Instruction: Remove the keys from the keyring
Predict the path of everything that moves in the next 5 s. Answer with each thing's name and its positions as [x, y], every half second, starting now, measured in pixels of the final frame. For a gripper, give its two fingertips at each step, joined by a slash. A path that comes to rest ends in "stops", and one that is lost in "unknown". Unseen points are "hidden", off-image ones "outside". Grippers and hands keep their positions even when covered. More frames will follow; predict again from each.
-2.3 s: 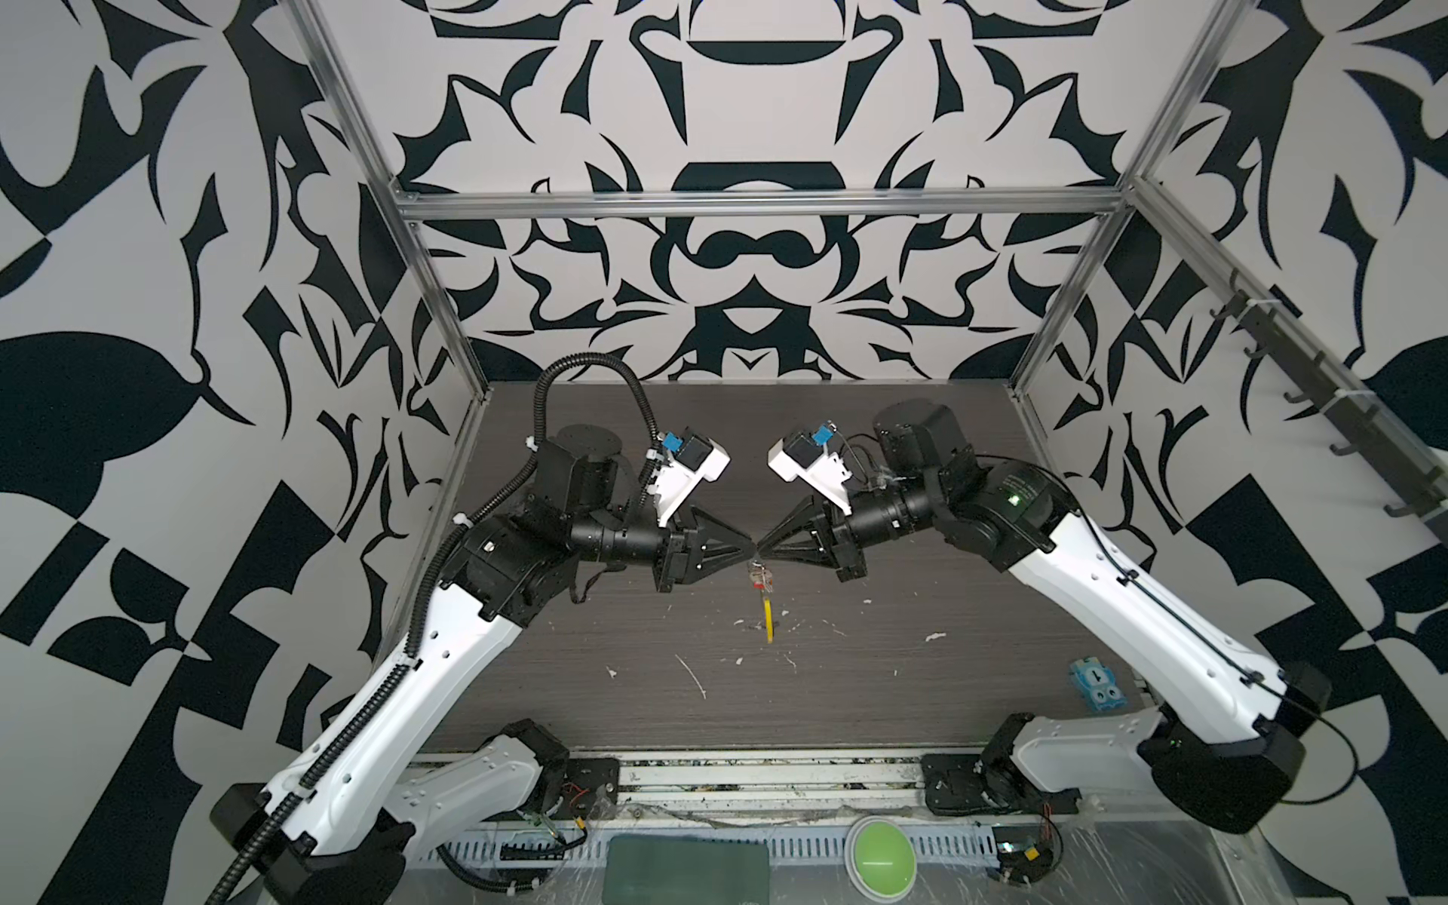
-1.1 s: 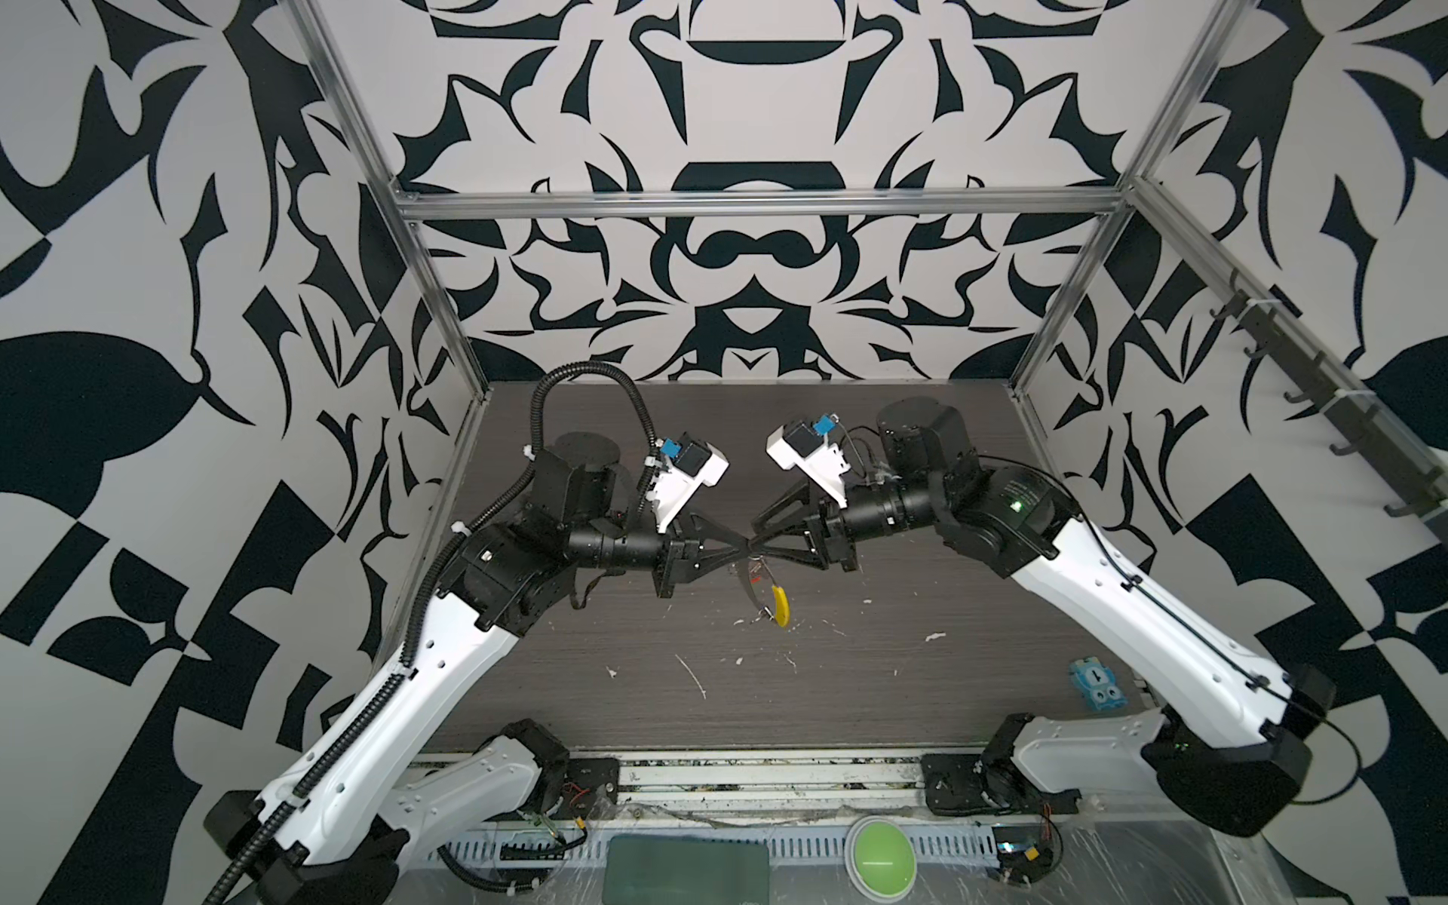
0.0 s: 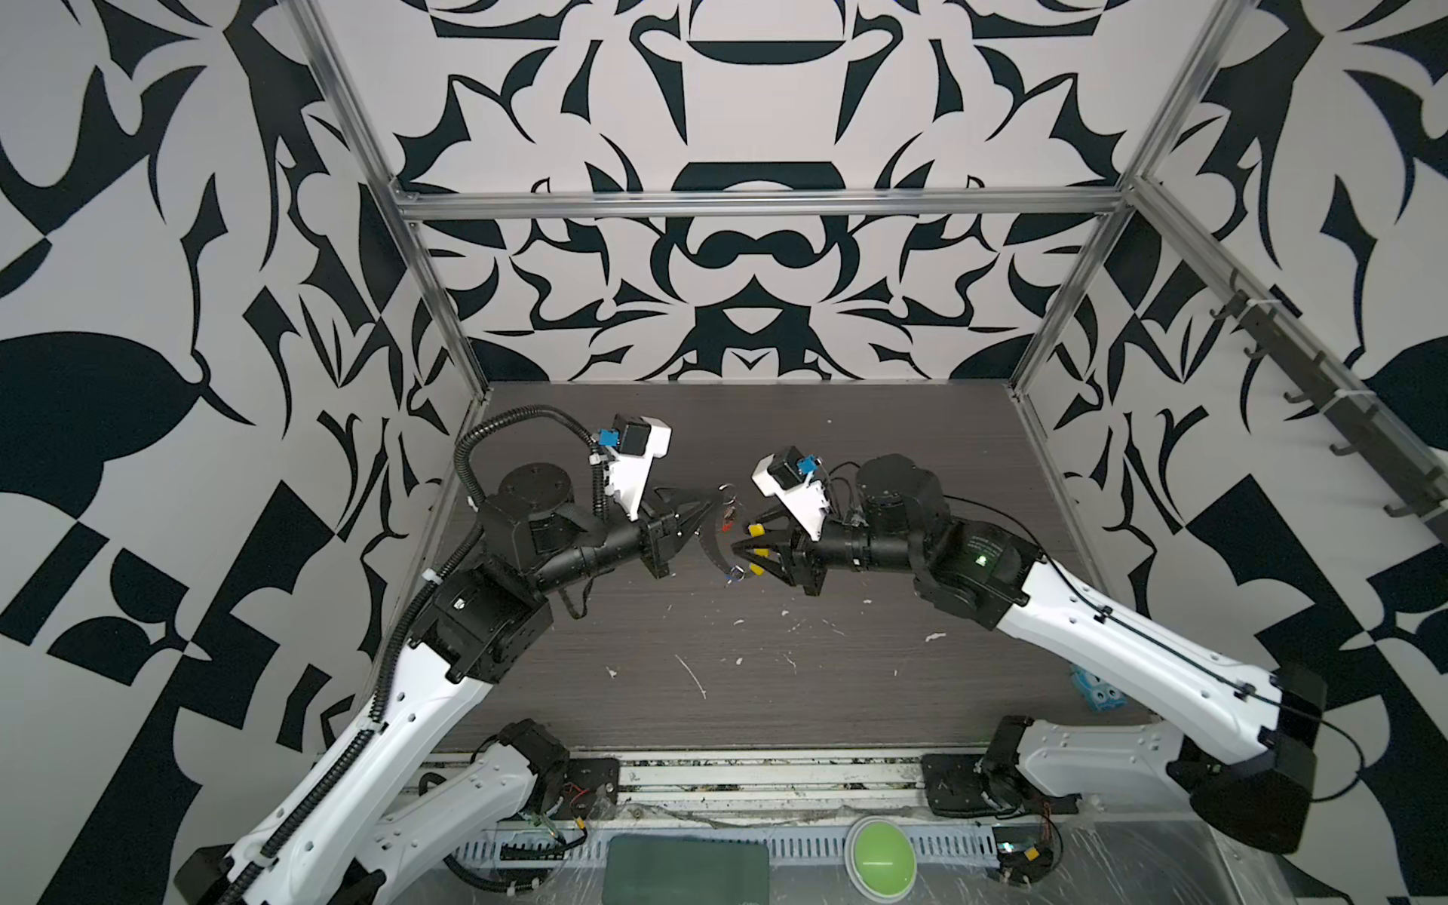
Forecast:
large keyring with yellow sleeve: [731, 534] [724, 529] [728, 536] [720, 538] [728, 561] [728, 568] [731, 567] [742, 566] [756, 580] stops
red-headed key: [728, 520] [724, 509] [731, 516] [720, 518] [737, 533] [742, 540] [745, 542] [750, 543] [760, 551] stops
robot's left gripper: [722, 495]/[722, 495] [716, 488]/[716, 488] [718, 492]/[718, 492] [714, 500]/[714, 500] [723, 515]/[723, 515] [729, 517]/[729, 518] [729, 517]/[729, 518] [724, 511]/[735, 532] [740, 524]/[745, 534] [752, 539]/[754, 544] [755, 543]/[755, 543]
robot's right gripper: [734, 548]/[743, 528] [733, 537]/[735, 534] [726, 552]/[733, 538] [757, 542]/[768, 516] [755, 494]/[757, 474] [745, 508]/[741, 493] [740, 510]/[740, 506] [742, 515]/[742, 515] [760, 521]/[760, 521] [760, 533]/[760, 533] [759, 535]/[759, 535]

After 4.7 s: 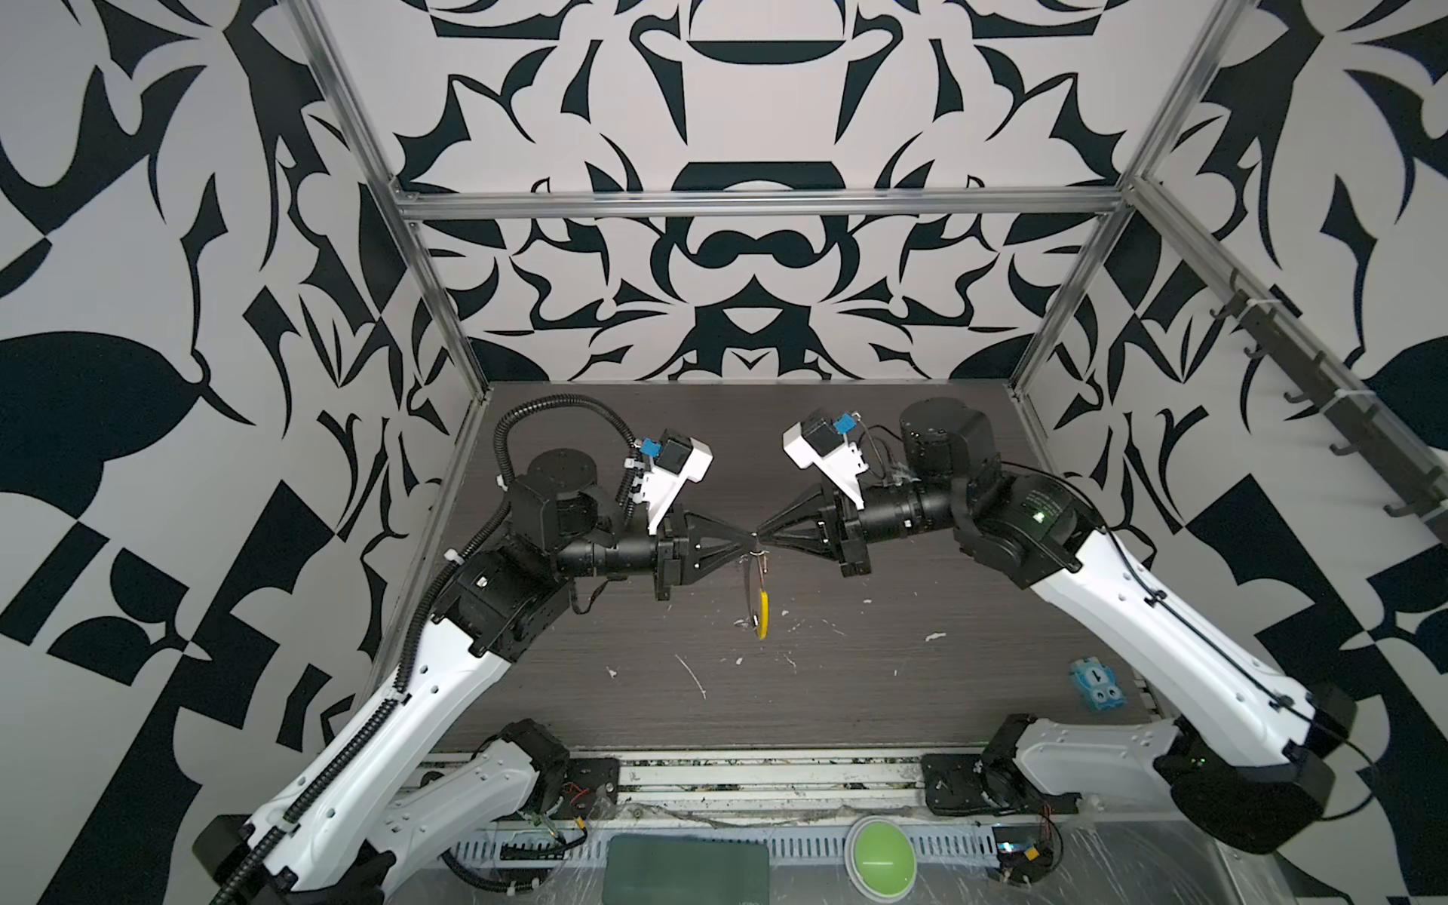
red-headed key: [763, 566] [757, 556] [751, 547] [748, 540] [746, 538] [744, 537] [740, 543] [737, 550] stops
robot's left gripper: [754, 543]/[755, 545] [752, 541]/[752, 541] [736, 525]/[736, 525] [737, 522]/[737, 522] [736, 521]/[736, 522] [736, 521]/[736, 521] [736, 523]/[736, 523] [726, 529]/[726, 529] stops
robot's right gripper: [760, 534]/[760, 534] [757, 536]/[759, 516] [757, 559]/[764, 526] [736, 551]/[745, 519] [729, 551]/[733, 535] [729, 547]/[729, 545] [720, 570]/[724, 548] [766, 525]/[774, 502] [752, 497]/[747, 479] [741, 533]/[737, 519] [735, 540]/[734, 535]

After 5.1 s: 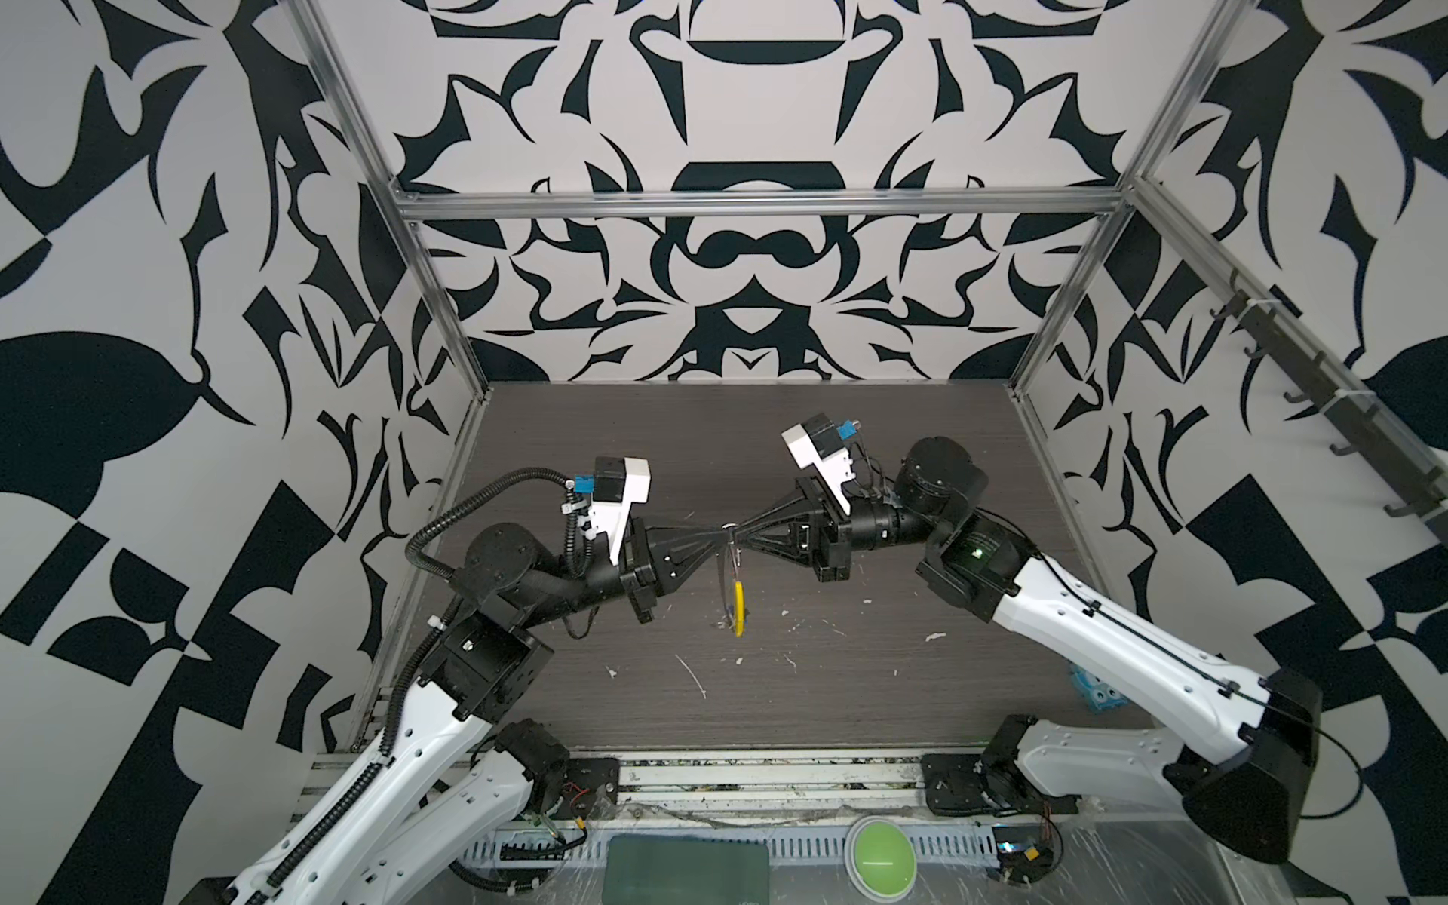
red-headed key: [738, 557] [749, 559] [761, 572] [761, 577] [759, 577] [758, 577] [744, 572] [740, 541] [731, 538] [726, 554] [731, 553]
robot's left gripper: [728, 534]/[728, 534] [727, 522]/[739, 548] [747, 535]/[752, 546] [749, 545]/[753, 554] [749, 550]/[752, 556] [750, 552]/[750, 553] [736, 541]/[736, 541] [726, 518]/[726, 519] stops
robot's right gripper: [734, 538]/[734, 537] [746, 539]/[747, 539] [760, 559]/[760, 558] [756, 564]/[756, 563] [755, 558]/[755, 558] [754, 556]/[754, 555] [765, 551]/[774, 525] [737, 567]/[748, 533] [725, 551]/[730, 536] [724, 548]/[724, 546] [729, 580]/[736, 556]

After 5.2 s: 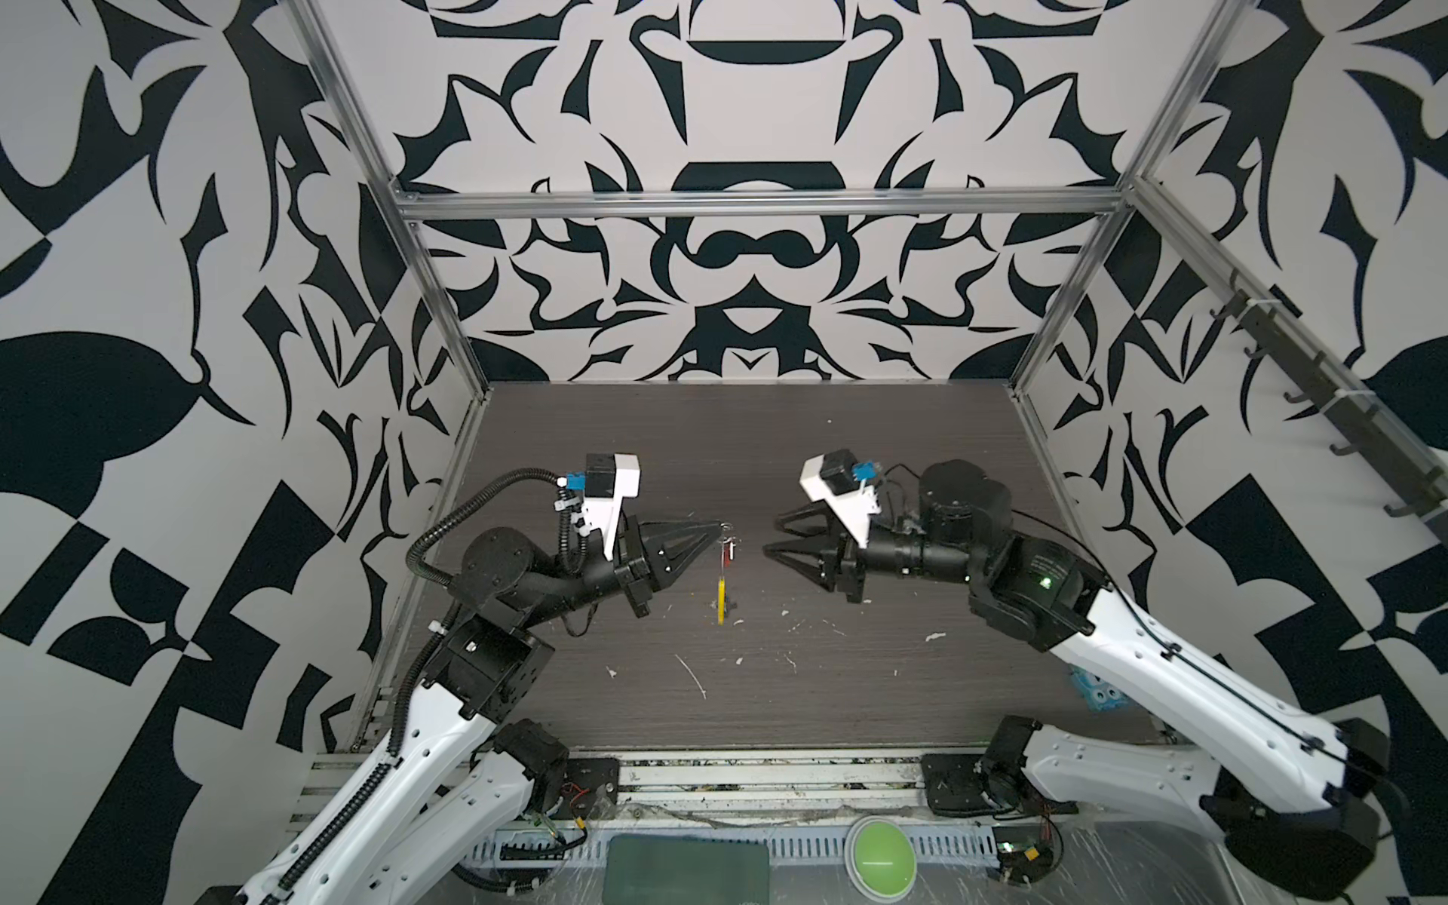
large keyring with yellow sleeve: [724, 581] [735, 573] [731, 579] [729, 581] [724, 585] [724, 603] [740, 615] [746, 613] [751, 611] [750, 607] [757, 600]
red-headed key: [733, 552] [731, 563] [732, 561] [733, 561] [733, 565] [742, 574] [756, 591] [757, 588] [757, 586] stops
robot's left gripper: [719, 526]/[720, 526] [722, 531]/[722, 531] [721, 531]/[721, 532] [721, 531]/[721, 532] [723, 531]/[723, 531] [724, 528]/[730, 542] [743, 545]/[747, 555] [749, 556]/[751, 562] stops
robot's right gripper: [764, 550]/[772, 525] [744, 507]/[742, 489] [735, 540]/[731, 525] [733, 541]/[731, 532] [728, 541]/[728, 540] [749, 547]/[749, 546] [755, 573]/[755, 573] [754, 568]/[754, 568] stops

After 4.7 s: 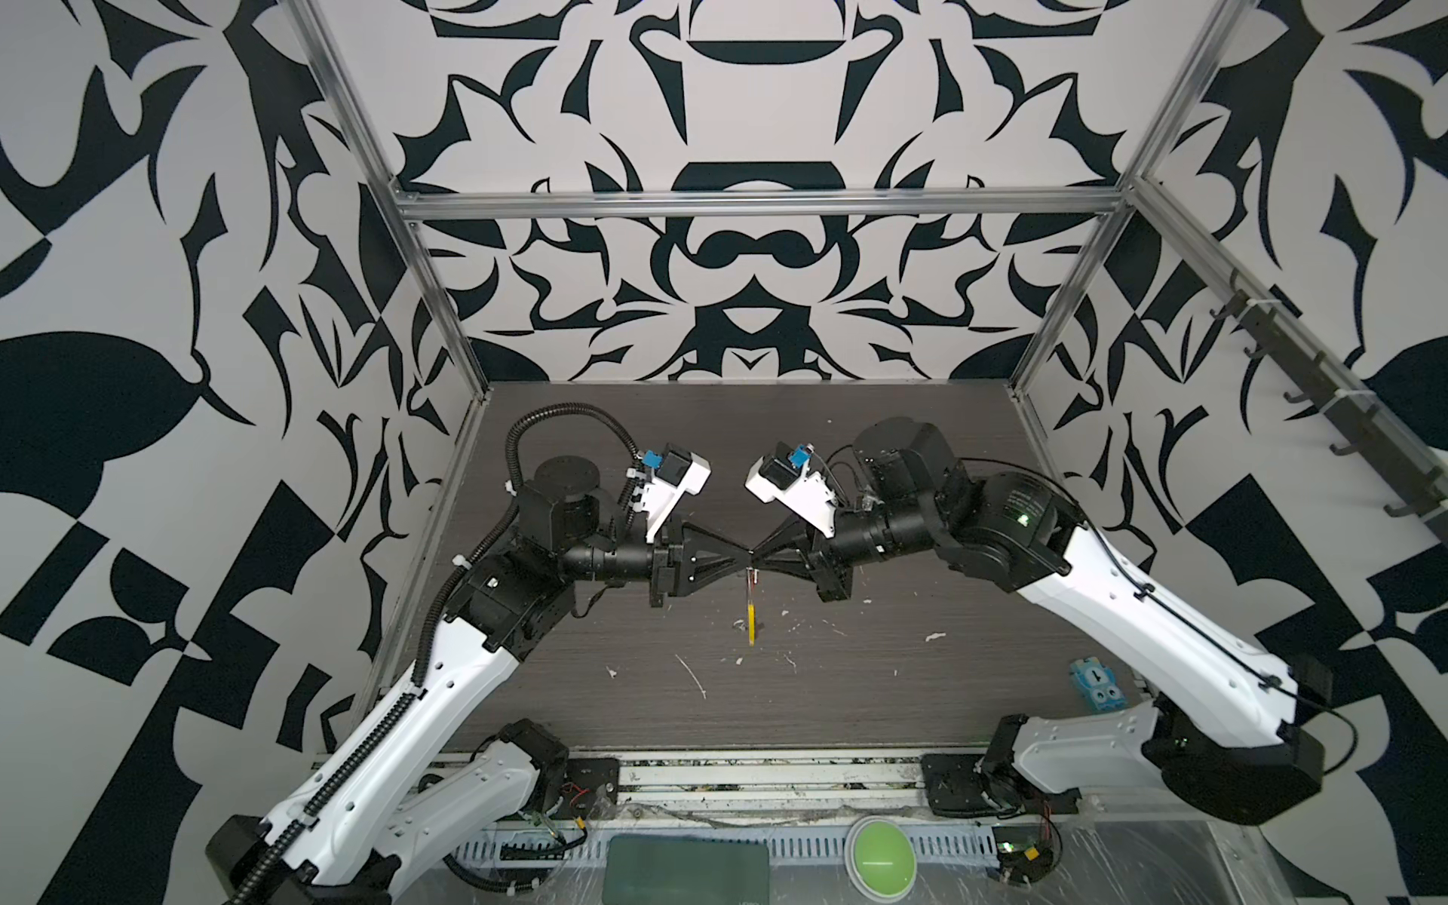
large keyring with yellow sleeve: [751, 604] [760, 597] [740, 588] [729, 583] [722, 591] [720, 595] [717, 597] [730, 589] [738, 584] [739, 593] [744, 604]
red-headed key: [756, 579] [758, 575] [747, 563] [745, 552] [734, 554] [732, 561] [736, 570] [733, 564] [738, 564] [741, 568] [753, 572]
robot's left gripper: [748, 556]/[750, 562] [748, 554]/[748, 555] [732, 539]/[732, 539] [732, 529]/[732, 529] [731, 529]/[731, 529] [729, 533]/[729, 534] [726, 538]/[726, 538] [726, 540]/[726, 540] [726, 540]/[726, 540] [727, 540]/[727, 541] [729, 538]/[733, 550]
robot's right gripper: [752, 559]/[753, 558] [751, 559]/[755, 547] [756, 564]/[765, 533] [731, 572]/[740, 543] [724, 559]/[724, 556] [712, 571]/[715, 560] [768, 545]/[777, 517] [744, 531]/[742, 508] [737, 544]/[735, 534] [735, 540]/[735, 539] [751, 544]/[751, 544]

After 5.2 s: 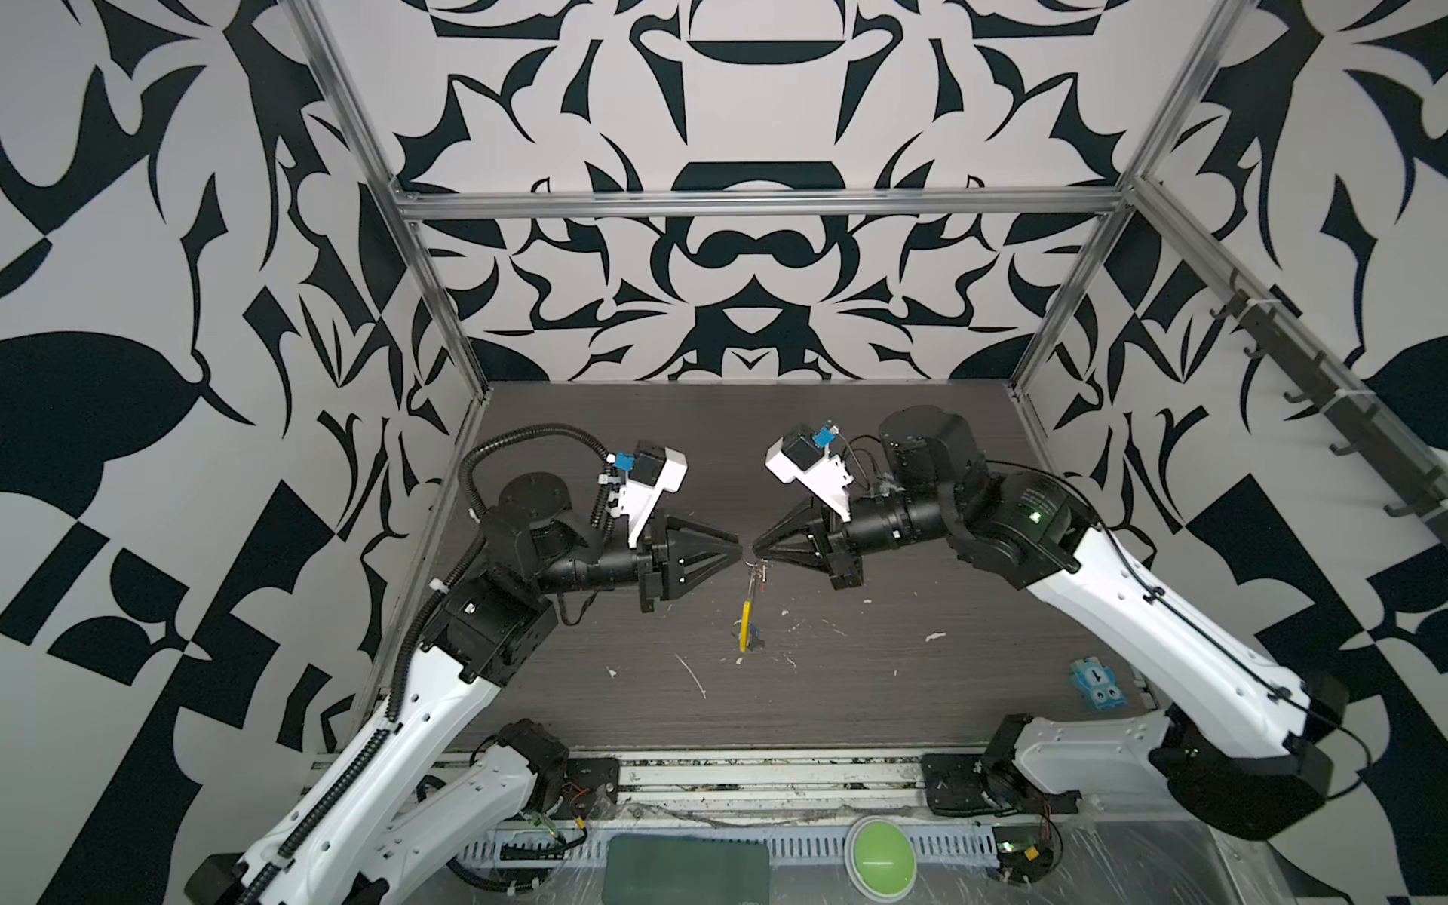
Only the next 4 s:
large keyring with yellow sleeve: [747, 609] [747, 609] [749, 610] [739, 594] [726, 572] [720, 570] [729, 570] [726, 566] [687, 548]
red-headed key: [763, 575] [765, 581] [759, 583] [749, 562] [738, 534] [737, 532] [735, 532] [734, 534] [722, 538]
robot's left gripper: [737, 541]/[741, 553] [748, 559]/[750, 566] [748, 566]/[748, 567] [727, 540]/[727, 541] [721, 521]/[721, 522] stops
robot's right gripper: [755, 551]/[755, 551] [757, 561]/[757, 560] [753, 562]/[753, 561] [759, 576]/[768, 547] [733, 564]/[747, 531] [725, 553]/[741, 521] [726, 540]/[735, 521] [727, 535]/[728, 533] [713, 553]/[714, 550]

